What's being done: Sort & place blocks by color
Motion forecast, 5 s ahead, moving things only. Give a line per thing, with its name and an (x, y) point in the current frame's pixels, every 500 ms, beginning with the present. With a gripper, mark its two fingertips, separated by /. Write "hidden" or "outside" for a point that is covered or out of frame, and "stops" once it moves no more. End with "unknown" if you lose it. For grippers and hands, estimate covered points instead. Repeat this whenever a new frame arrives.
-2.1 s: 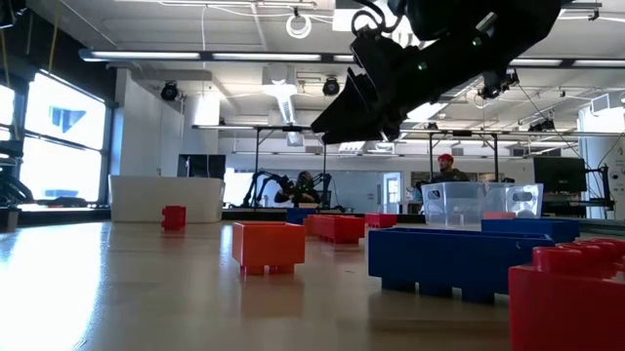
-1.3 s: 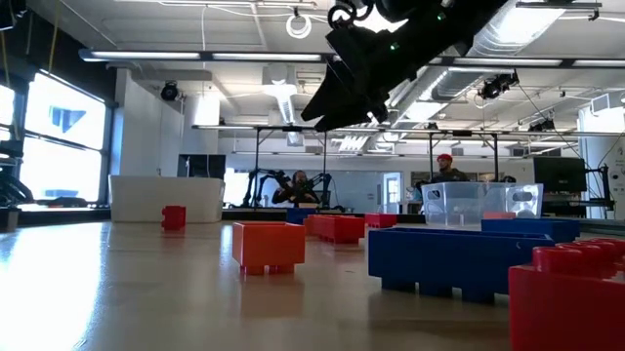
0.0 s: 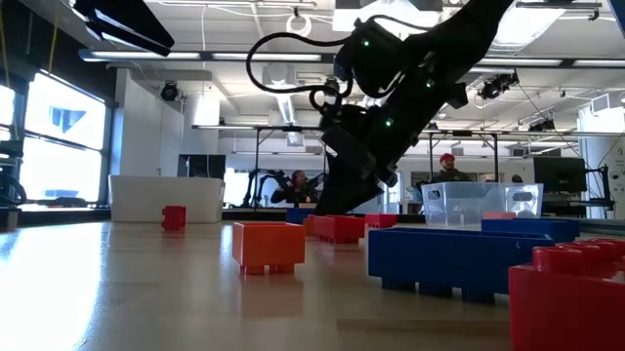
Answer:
long orange block: (329, 225) (331, 225) (336, 208) (352, 165) (392, 125) (439, 133) (465, 162) (478, 188) (483, 197) (477, 214) (476, 218)
robot's left gripper: (172, 52)/(174, 45) (174, 57)/(178, 51) (175, 63)/(179, 58) (178, 69)/(183, 65) (180, 76)/(187, 73) (180, 82)/(190, 80) (178, 87)/(191, 81) (175, 93)/(189, 81) (175, 114)/(190, 105) (170, 142)/(188, 136) (163, 171)/(186, 168)
robot's right gripper: (316, 215)/(329, 216) (323, 234)/(335, 232) (328, 227)/(335, 227) (347, 168)/(354, 168) (384, 123)/(392, 123) (437, 140)/(446, 137) (466, 167)/(474, 163) (476, 196)/(484, 192) (477, 204)/(491, 197) (479, 204)/(493, 197) (473, 182)/(487, 176)

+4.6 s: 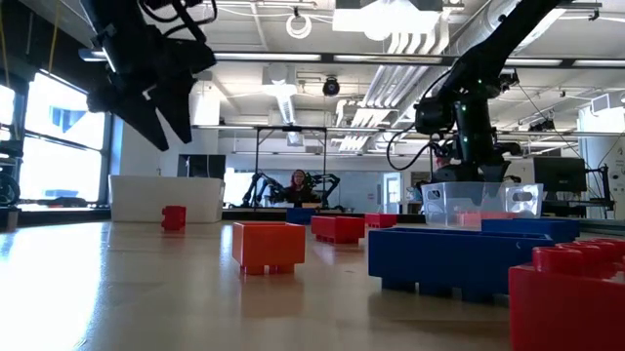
red block: (174, 217) (174, 217) (174, 217) (172, 218) (175, 214) (182, 207) (201, 162) (194, 133) (190, 151) (186, 169) (186, 175)
robot's left gripper: (168, 149)/(188, 143) (162, 175)/(186, 172) (171, 194)/(196, 192) (159, 213)/(185, 215) (162, 225)/(175, 229) (176, 211)/(182, 213) (197, 167)/(202, 168) (192, 138)/(197, 139) (185, 150)/(190, 151) (180, 175)/(186, 176) (181, 179)/(190, 181)
robot's right gripper: (479, 203)/(492, 196) (472, 178)/(486, 173) (465, 175)/(477, 170) (460, 174)/(472, 169) (453, 173)/(463, 168) (451, 157)/(464, 153) (445, 134)/(458, 136) (445, 128)/(458, 132) (449, 121)/(463, 127) (468, 106)/(479, 117) (498, 88)/(508, 105)

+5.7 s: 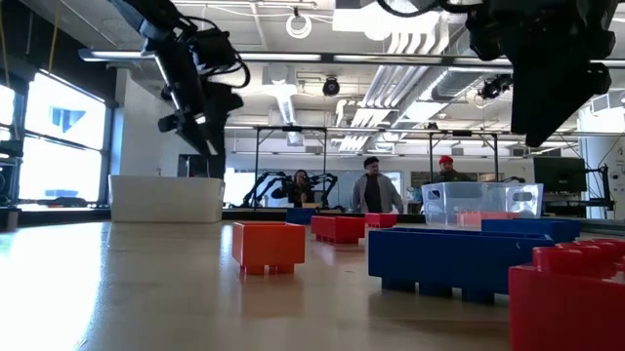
blue block: (520, 232) (520, 232) (520, 232) (510, 224) (501, 217) (445, 179) (371, 123) (321, 83) (309, 64) (300, 47) (294, 29)
robot's left gripper: (212, 157)/(223, 155) (235, 124)/(242, 116) (237, 93)/(237, 78) (234, 85)/(232, 69) (238, 93)/(240, 83) (251, 89)/(257, 79) (265, 74)/(267, 61) (273, 54)/(272, 38) (279, 54)/(277, 39) (288, 44)/(288, 27) (296, 30)/(295, 11)
robot's right gripper: (516, 137)/(529, 147) (521, 176)/(536, 179) (512, 208)/(525, 207) (530, 244)/(541, 239) (530, 240)/(535, 237) (446, 188)/(451, 193) (360, 128)/(363, 138) (316, 91)/(319, 101) (294, 60)/(297, 70) (293, 59)/(296, 68) (285, 33)/(287, 44)

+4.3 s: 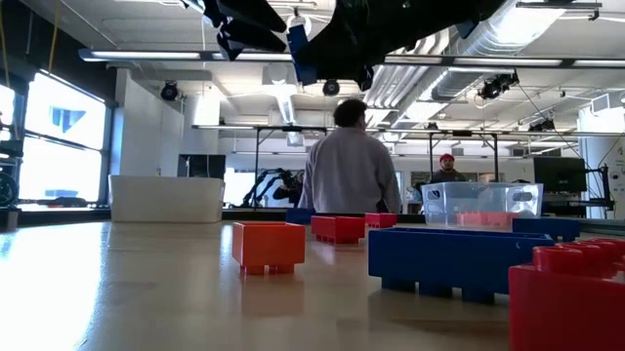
blue block: (302, 55) (296, 36) (293, 25) (292, 24) (255, 59) (151, 70) (35, 49) (6, 62) (10, 75) stops
robot's left gripper: (286, 48)/(286, 31) (291, 37)/(291, 19) (302, 19)/(301, 1) (300, 19)/(300, 7) (270, 60)/(269, 51) (184, 62)/(175, 48) (46, 56)/(20, 36) outside outside outside outside
robot's right gripper: (295, 63)/(298, 73) (289, 45)/(291, 55) (283, 26)/(285, 37) (284, 28)/(286, 41) (286, 36)/(292, 60) (290, 58)/(299, 78) (310, 98)/(322, 111) (328, 123)/(343, 131) (337, 137)/(354, 145) (345, 173)/(365, 177) (360, 199)/(382, 202)

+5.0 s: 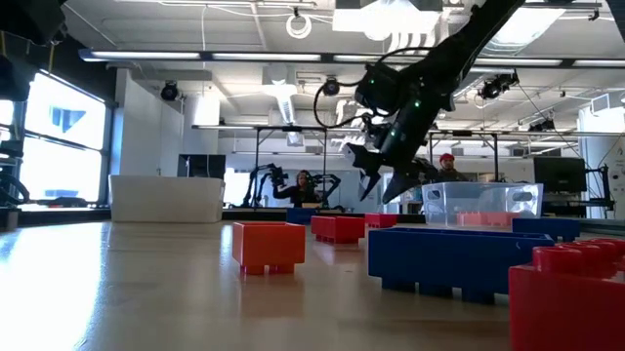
red block: (381, 221) (381, 221) (381, 221) (366, 194) (342, 147) (317, 101) (304, 70) (298, 49) (297, 44) (293, 32) (292, 31)
robot's left gripper: outside outside (85, 77)/(42, 41) (193, 76)/(180, 62) (227, 56)/(217, 40) (237, 63)/(233, 50) (253, 41)/(251, 25) (260, 32)/(258, 12) (274, 49)/(273, 27) (283, 39)/(277, 12) (298, 38)/(298, 14)
robot's right gripper: (360, 199)/(382, 202) (371, 214)/(393, 215) (377, 225)/(390, 225) (372, 221)/(381, 222) (342, 162)/(350, 167) (313, 102)/(318, 110) (299, 67)/(301, 77) (296, 54)/(296, 65) (294, 47)/(294, 57) (292, 41)/(292, 52) (291, 35)/(291, 46)

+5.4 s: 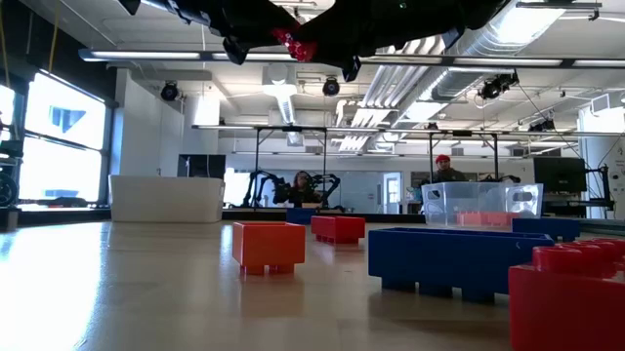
red block: (292, 35) (275, 61) (244, 94) (207, 126) (188, 146) (182, 168) (178, 183) stops
robot's left gripper: (295, 39)/(294, 30) (290, 46)/(289, 38) (242, 94)/(241, 91) (207, 125)/(209, 126) (190, 142)/(195, 142) (182, 165)/(188, 165) (174, 179)/(183, 181) (182, 164)/(194, 167) (218, 117)/(227, 112) (225, 101)/(228, 91) (226, 95)/(227, 83)
robot's right gripper: (291, 38)/(291, 49) (292, 42)/(294, 61) (320, 99)/(323, 114) (377, 150)/(379, 162) (426, 177)/(429, 183) (469, 164)/(473, 164) (520, 155)/(521, 155) (556, 154)/(554, 153) (546, 155)/(545, 155) (535, 165)/(534, 163) (558, 209)/(551, 200)

